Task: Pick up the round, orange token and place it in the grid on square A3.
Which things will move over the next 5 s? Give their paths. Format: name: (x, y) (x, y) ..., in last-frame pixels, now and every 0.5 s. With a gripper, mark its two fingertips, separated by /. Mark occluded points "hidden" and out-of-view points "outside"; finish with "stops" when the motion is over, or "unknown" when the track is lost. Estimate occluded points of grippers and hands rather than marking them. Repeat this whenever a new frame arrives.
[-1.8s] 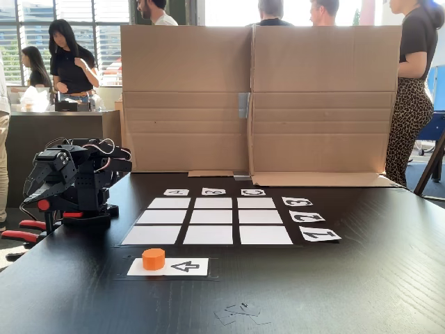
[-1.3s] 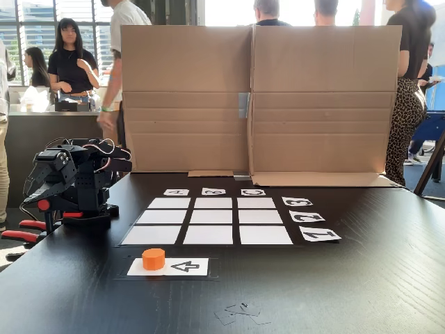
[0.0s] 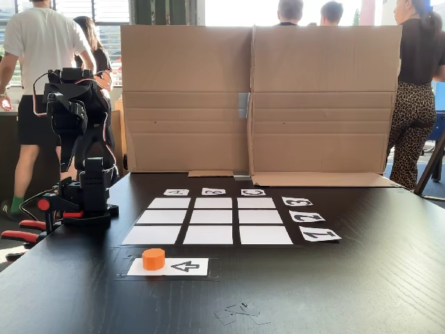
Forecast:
orange token: (154, 259) (154, 259) (154, 259) (154, 259) (154, 259) (154, 259) (150, 262) (156, 222) (170, 182) (178, 168) (170, 183)
black robot gripper: (63, 172)/(65, 169) (89, 202)/(93, 200) (117, 225)/(139, 179) (130, 236)/(163, 187) (139, 248)/(180, 211) (146, 256)/(184, 245) (143, 261)/(165, 267) (147, 226)/(167, 225) (163, 189)/(180, 183) (176, 175)/(184, 169) (169, 189)/(173, 184)

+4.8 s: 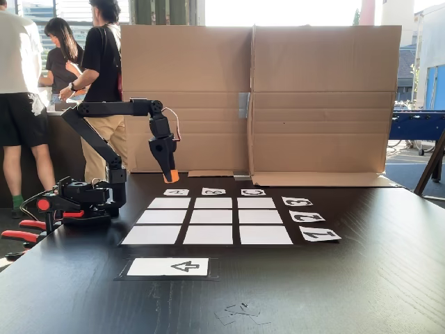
orange token: (171, 177) (169, 191) (165, 200) stops
black robot gripper: (170, 183)/(174, 178) (168, 197)/(171, 192) (164, 205)/(167, 199) (170, 204)/(181, 173) (185, 171)/(204, 132) (132, 117)/(137, 95) (42, 159)/(41, 153) (27, 195)/(29, 190) (24, 202)/(26, 198) stops

